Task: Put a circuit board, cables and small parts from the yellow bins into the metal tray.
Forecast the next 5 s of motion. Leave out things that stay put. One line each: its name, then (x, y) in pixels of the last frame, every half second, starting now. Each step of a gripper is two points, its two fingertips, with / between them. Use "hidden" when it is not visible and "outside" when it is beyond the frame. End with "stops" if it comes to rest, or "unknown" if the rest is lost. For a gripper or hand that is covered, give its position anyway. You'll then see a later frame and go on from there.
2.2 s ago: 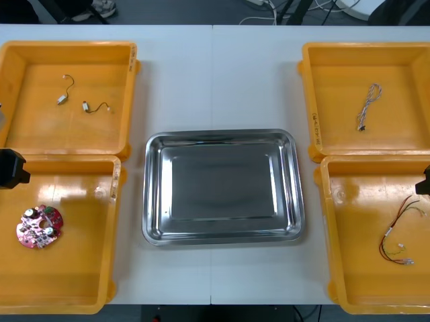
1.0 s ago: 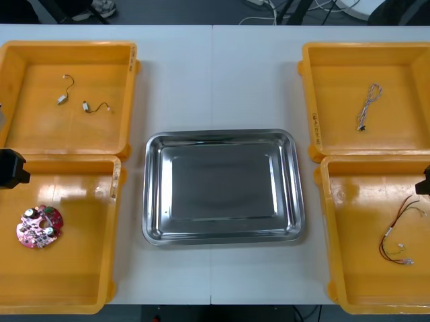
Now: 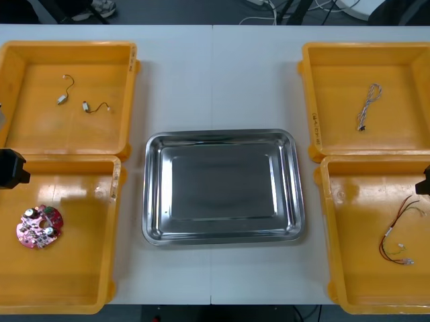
robot's left gripper: (28, 180)/(2, 180) (28, 180)/(2, 180) (28, 180)/(2, 180) (28, 180)/(2, 180) (29, 180)/(3, 181) (33, 184)/(8, 182) (27, 187)/(7, 178) (36, 192)/(18, 179) (41, 204)/(25, 189) (50, 213)/(35, 198) (50, 218)/(38, 200)
robot's right gripper: (417, 191)/outside (417, 191)/outside (417, 191)/outside (417, 191)/outside (416, 190)/outside (411, 189)/outside (398, 204)/(422, 210) (384, 216)/(406, 225) (380, 219)/(399, 232) (376, 223)/(395, 237) (372, 224)/(390, 237)

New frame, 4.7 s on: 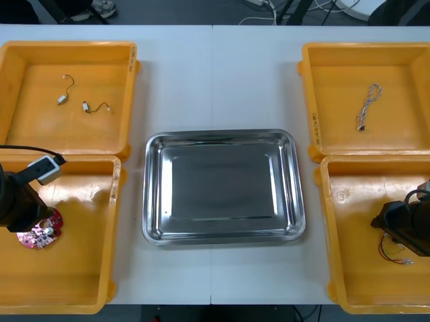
round red circuit board: (40, 227) (40, 227) (40, 227) (40, 227) (40, 229) (41, 229) (43, 230) (28, 219) (41, 210) (73, 203) (105, 196)
multicoloured wire harness: (398, 232) (398, 232) (396, 230) (404, 231) (419, 203) (421, 183) (427, 160) (418, 146) (402, 143) (381, 147) (359, 152)
robot's left gripper: (50, 214)/(37, 198) (51, 217)/(40, 200) (54, 220)/(43, 203) (53, 220)/(41, 203) (54, 224)/(43, 208) (55, 221)/(46, 208) (52, 215)/(50, 213) (41, 207)/(39, 205) (21, 185)/(20, 183) (41, 177)/(38, 175) (99, 168)/(96, 165)
robot's right gripper: (372, 224)/(391, 238) (376, 226)/(387, 235) (381, 230)/(382, 230) (391, 234)/(391, 234) (413, 207)/(413, 208) (417, 187)/(417, 188) (426, 163)/(426, 163) (416, 150)/(417, 150) (392, 150)/(393, 150) (365, 156)/(366, 156) (354, 163)/(354, 163)

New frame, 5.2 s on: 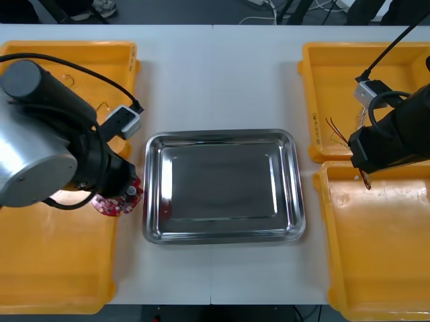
round red circuit board: (118, 193) (154, 204) (174, 210) (187, 212) stops
multicoloured wire harness: (351, 154) (338, 164) (330, 170) (329, 170) (329, 170) (328, 170) (328, 171) (327, 171) (323, 174) (295, 182) (260, 190)
robot's left gripper: (121, 173)/(119, 171) (153, 187)/(150, 185) (178, 190)/(175, 189) (185, 194)/(183, 193) (186, 194)/(183, 193) (187, 193)/(184, 192) (187, 193)/(184, 192) (198, 199)/(179, 190) (195, 192)/(175, 185) (151, 163)/(129, 158) (98, 143)/(77, 135)
robot's right gripper: (353, 163)/(354, 163) (341, 176)/(342, 176) (335, 180)/(336, 180) (335, 180)/(335, 180) (334, 180)/(335, 180) (334, 180)/(335, 180) (334, 180)/(335, 180) (334, 180)/(335, 180) (331, 185)/(331, 184) (297, 190)/(297, 189) (271, 197)/(271, 196)

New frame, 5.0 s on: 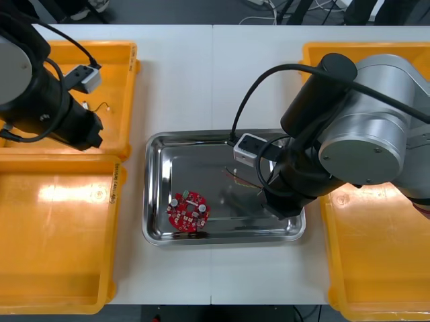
multicoloured wire harness: (260, 190) (251, 197) (249, 207) (250, 214) (254, 212) stops
robot's left gripper: (98, 143)/(77, 135) (66, 133)/(44, 126) (55, 124)/(35, 115) (46, 116)/(26, 106) (60, 106)/(41, 98) (65, 104)/(48, 94) (67, 101)/(50, 91) (71, 105)/(54, 96) (75, 107)/(58, 99) (77, 107)/(60, 99) (73, 108)/(58, 97)
robot's right gripper: (271, 197)/(271, 196) (264, 198)/(264, 197) (261, 204)/(261, 204) (265, 220)/(265, 220) (268, 216)/(268, 215) (265, 222)/(268, 201) (275, 212)/(280, 191) (284, 174)/(293, 154) (334, 143)/(347, 124) (375, 112)/(394, 101) (402, 107)/(425, 99)

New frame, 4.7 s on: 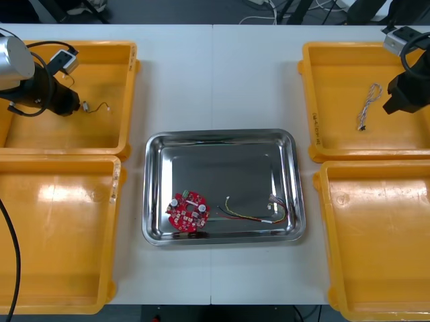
small white part with short wire: (66, 91) (66, 91) (66, 91) (66, 91) (66, 91) (66, 91) (64, 92) (55, 94) hidden hidden hidden
robot's left gripper: (76, 107)/(60, 98) (69, 107)/(54, 96) (70, 104)/(54, 94) (71, 104)/(55, 94) (73, 105)/(57, 95) (70, 106)/(58, 99) (63, 104)/(60, 102) (50, 109)/(48, 107) (44, 93)/(41, 92) (40, 80)/(38, 78) (70, 76)/(67, 75)
robot's right gripper: (387, 110)/(408, 100) (407, 108)/outside (401, 99)/(427, 99) (385, 92)/(409, 96) (379, 87)/(401, 93) (375, 94)/(395, 100) (364, 94)/(381, 104) (358, 95)/(376, 104) (360, 104)/(377, 113) (355, 109)/(372, 118) (362, 110)/(366, 112)

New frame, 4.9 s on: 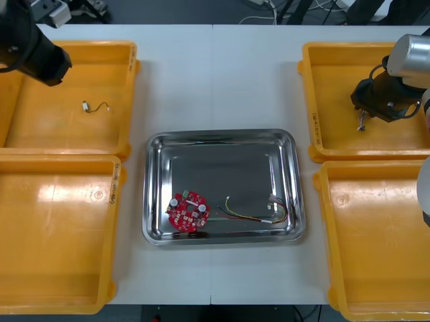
twisted white cable: (367, 107) (366, 106) (370, 103) (379, 96) (376, 78) (345, 87) (308, 105) (285, 120) (267, 134) (252, 146) (243, 154)
robot's left gripper: (56, 76)/(53, 74) (127, 93)/(123, 92) (174, 135)/(171, 133) (184, 157)/(180, 157) (181, 166)/(178, 165) (189, 172)/(168, 170) (174, 156)/(152, 151) (151, 124)/(128, 121) (116, 112)/(95, 106) (93, 107)/(71, 105) (91, 107)/(70, 107)
robot's right gripper: (359, 109)/(369, 114) (364, 110)/(364, 111) (372, 102)/(373, 102) (383, 97)/(383, 97) (379, 74)/(379, 74) (346, 83)/(347, 83) (305, 106)/(306, 105) (289, 132)/(289, 132) (269, 147)/(269, 147) (259, 145)/(259, 144) (251, 153)/(251, 152)

